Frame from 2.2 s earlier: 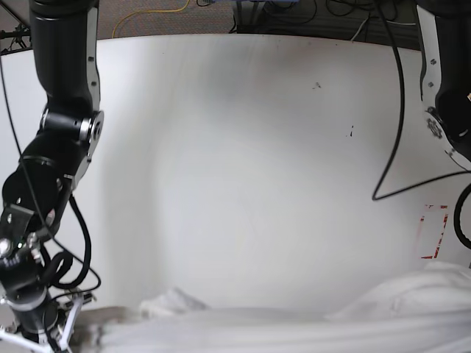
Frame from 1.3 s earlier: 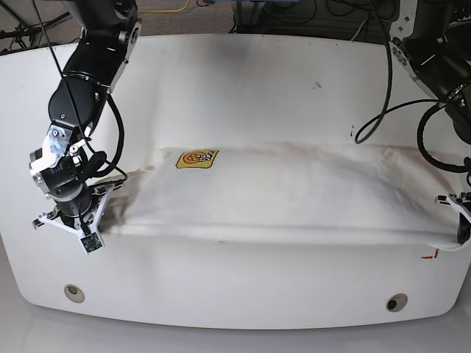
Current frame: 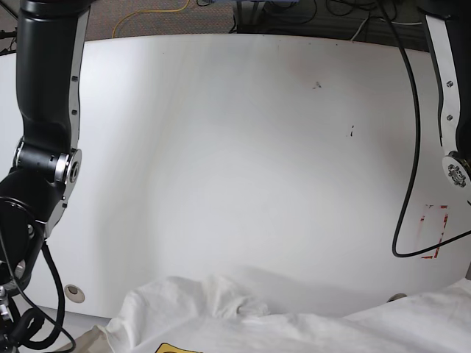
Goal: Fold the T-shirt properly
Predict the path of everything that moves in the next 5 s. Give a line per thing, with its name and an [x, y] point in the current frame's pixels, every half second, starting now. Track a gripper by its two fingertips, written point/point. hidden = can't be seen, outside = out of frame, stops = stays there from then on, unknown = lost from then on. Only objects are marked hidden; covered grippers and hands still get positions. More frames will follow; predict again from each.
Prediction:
white printed T-shirt: [283, 331] [279, 276] [275, 221] [272, 184] [274, 176] [277, 164] [278, 154] [278, 149] stops
robot's left gripper: outside outside [455, 238]/[454, 238] [441, 186]/[440, 186] [441, 152]/[440, 152] [441, 128]/[440, 127] [443, 111]/[442, 111] [448, 113]/[423, 101] [465, 117]/[440, 107] outside/[447, 121] outside/[447, 121]
robot's right gripper: outside [48, 332]/[46, 332] [83, 224]/[82, 225] [99, 173]/[98, 173] [107, 145]/[106, 145] [111, 123]/[110, 124] [117, 109]/[107, 113] [136, 103]/[112, 113] [136, 108]/[110, 113] [117, 134]/[92, 137] [125, 147]/[102, 150]

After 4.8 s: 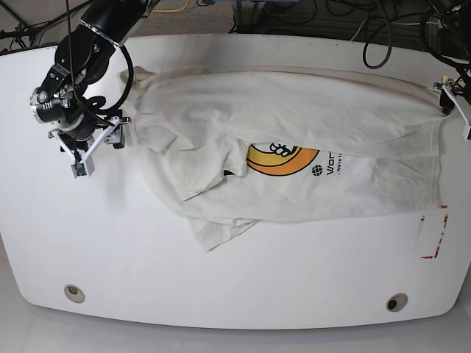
white printed T-shirt: [280, 149] [280, 149] [280, 149] [280, 149] [280, 147] [278, 141] [277, 137] stops
robot's left gripper: outside/[447, 119] outside/[447, 121] outside/[447, 120] outside/[447, 120] outside/[447, 120] outside/[447, 118] outside/[456, 135] [460, 147]/[437, 145] [469, 128]/[447, 126] [467, 151]/[446, 148] [462, 158]/[441, 158]
robot's right gripper: [119, 149]/[93, 151] [149, 136]/[125, 140] [155, 123]/[131, 128] [144, 124]/[143, 124] [139, 109]/[137, 109] [140, 81]/[139, 82] [140, 91]/[138, 91] [141, 96]/[139, 97] [141, 96]/[139, 97] [144, 98]/[142, 99] [146, 99]/[145, 99]

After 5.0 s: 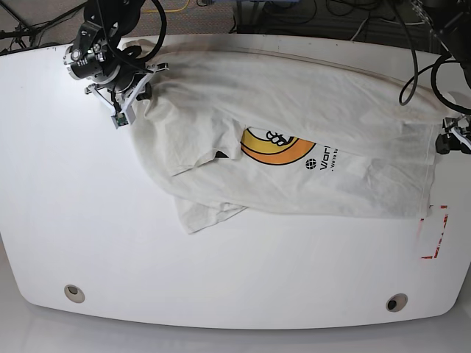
white printed T-shirt: [276, 136] [276, 136] [276, 136] [277, 136] [278, 137] [280, 137] [282, 140] [286, 144] [286, 172] [280, 217] [279, 271]
robot's left gripper: [462, 158]/[441, 158] [451, 165]/[430, 164] [439, 163]/[418, 162] [430, 164]/[408, 163] [420, 164]/[415, 163] [429, 163]/[425, 162] [431, 157]/[430, 157] [445, 181]/[444, 180] [452, 240]/[450, 239] [460, 302]/[459, 302] outside
robot's right gripper: [146, 99]/[145, 99] [144, 102]/[142, 103] [146, 104]/[144, 104] [146, 104]/[144, 105] [145, 104]/[143, 104] [145, 106]/[144, 106] [146, 109]/[144, 109] [139, 127]/[137, 127] [116, 174]/[114, 174] [91, 248]/[90, 248] [62, 349]/[60, 350]

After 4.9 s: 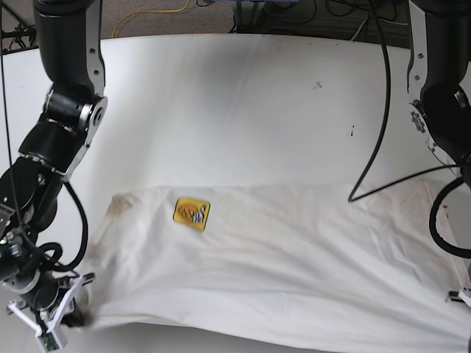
white printed T-shirt: [278, 262] [282, 307] [254, 315] [249, 263] [248, 214] [254, 191] [260, 176] stops
robot's left gripper: outside outside outside [451, 321]/[449, 321] [432, 206]/[430, 205] [425, 138]/[424, 138] [438, 106]/[437, 105] [436, 153]/[435, 152] [432, 151]/[431, 150] [423, 150]/[422, 149] [419, 155]/[417, 155]
robot's right gripper: [73, 323]/[71, 323] outside outside [45, 276]/[43, 277] [72, 182]/[70, 183] [96, 131]/[95, 132] [104, 119]/[102, 119] [103, 122]/[101, 123] [107, 144]/[105, 145] [108, 153]/[107, 154] [114, 162]/[113, 162]

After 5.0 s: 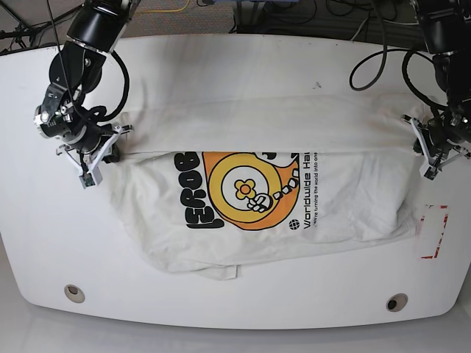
robot's left gripper: [419, 155]/[417, 155] [428, 156]/[419, 152] [447, 177]/[423, 166] [442, 167]/[415, 154] [423, 139]/[409, 133] [419, 131]/[410, 127] [420, 125]/[411, 122] [421, 130]/[412, 127] [422, 131]/[413, 127] [422, 131]/[413, 127] [442, 146]/[418, 136]
robot's right gripper: [114, 162]/[113, 162] [125, 167]/[105, 170] [114, 164]/[76, 170] [117, 127]/[78, 130] [121, 124]/[104, 125] [130, 142]/[121, 143] [124, 142]/[117, 142] [92, 139]/[84, 140] [101, 146]/[90, 147] [124, 139]/[95, 138] [124, 136]/[104, 135]

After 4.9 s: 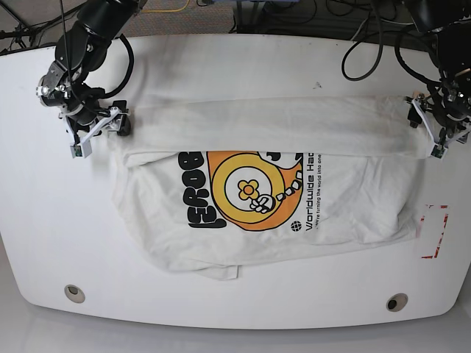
white printed T-shirt: [263, 180] [262, 179] [262, 179] [263, 166] [264, 152] [265, 140] [265, 138] [265, 135] stops
robot's left gripper: [438, 142]/[414, 132] [453, 145]/[429, 138] [443, 128]/[420, 123] [419, 122]/[416, 121] [422, 100]/[420, 99] [426, 79]/[424, 78] [425, 74]/[423, 73] [439, 84]/[418, 73] [448, 123]/[426, 111] [455, 154]/[432, 143] [455, 150]/[433, 138]
robot's right gripper: [125, 136]/[101, 135] [118, 133]/[114, 133] [119, 133]/[114, 132] [119, 132]/[114, 132] [114, 109]/[110, 109] [114, 80]/[109, 81] [112, 75]/[107, 76] [120, 83]/[87, 88] [117, 119]/[82, 124] [128, 182]/[94, 187] [128, 212]/[99, 212]

